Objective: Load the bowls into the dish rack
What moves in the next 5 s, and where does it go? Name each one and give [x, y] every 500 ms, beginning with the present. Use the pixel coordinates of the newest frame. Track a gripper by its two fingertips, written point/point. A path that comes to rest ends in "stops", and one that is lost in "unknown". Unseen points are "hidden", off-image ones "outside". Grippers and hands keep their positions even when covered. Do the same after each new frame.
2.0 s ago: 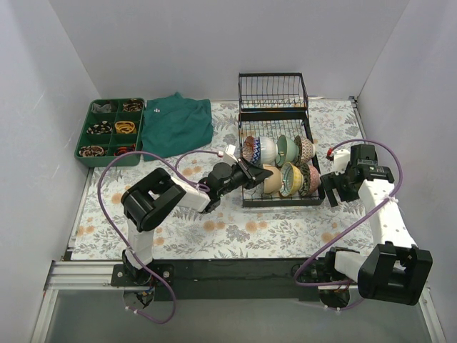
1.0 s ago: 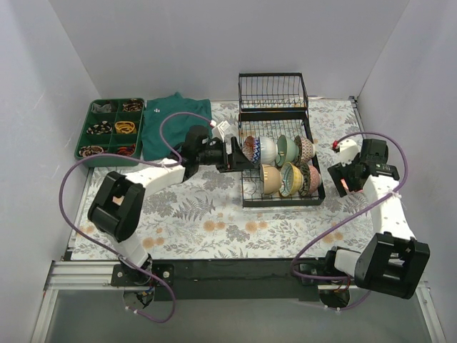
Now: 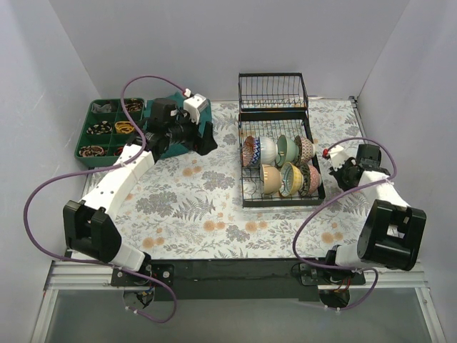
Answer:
orange and white patterned bowl: hidden [346, 168] [265, 195] [226, 232] [218, 224] [220, 223] [221, 223] [221, 223] hidden [221, 223] [221, 223]
robot's left gripper: [202, 136]/[218, 146] [200, 129]/[216, 140] [167, 118]/[189, 126] [137, 120]/[165, 128] [154, 141]/[175, 155] [183, 185]/[191, 207] [206, 220]/[206, 241] [219, 223]/[217, 238] [224, 229]/[222, 242] [232, 211]/[232, 228] [229, 218]/[229, 234]
robot's right gripper: [341, 184]/[341, 184] [340, 175]/[340, 175] [268, 214]/[268, 214] [237, 246]/[237, 246] [229, 236]/[224, 231] [246, 211]/[243, 198] [303, 155]/[317, 144] [319, 168]/[336, 161] [321, 170]/[337, 164] [320, 176]/[336, 170] [321, 177]/[337, 171]

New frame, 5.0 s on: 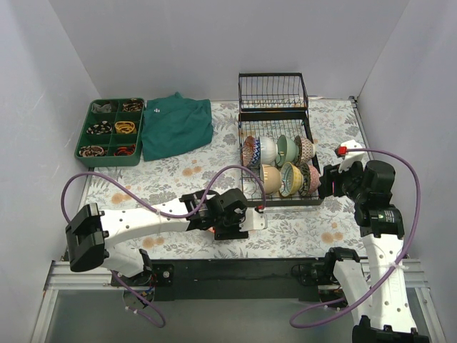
orange and white patterned bowl: [221, 223] hidden hidden hidden [260, 169] [258, 153] [252, 165] [253, 172] [252, 183] stops
robot's left gripper: [229, 217]/[230, 233] [224, 226]/[225, 237] [222, 231]/[222, 235] [226, 216]/[227, 219] [262, 183]/[263, 185] [257, 146]/[259, 146] [248, 164]/[250, 163] [251, 165]/[252, 164] [250, 178]/[251, 176] [251, 178]/[255, 173] [238, 168]/[243, 163]
robot's right gripper: [321, 177]/[337, 171] [320, 179]/[336, 174] [320, 180]/[336, 174] [319, 182]/[334, 177] [330, 178]/[346, 172] [331, 182]/[346, 176] [332, 186]/[346, 180] stops

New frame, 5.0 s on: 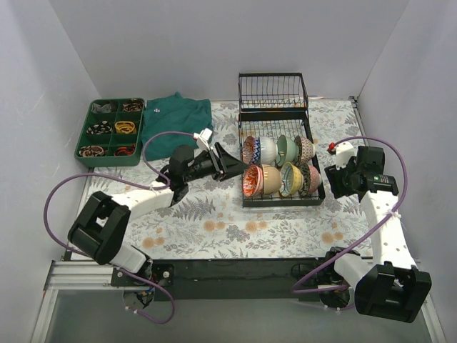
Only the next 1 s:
robot's left gripper: [243, 170]/[248, 165] [204, 137]/[222, 141] [158, 133]/[182, 130]
robot's right gripper: [333, 189]/[347, 184] [333, 165]/[359, 161] [340, 146]/[368, 146]

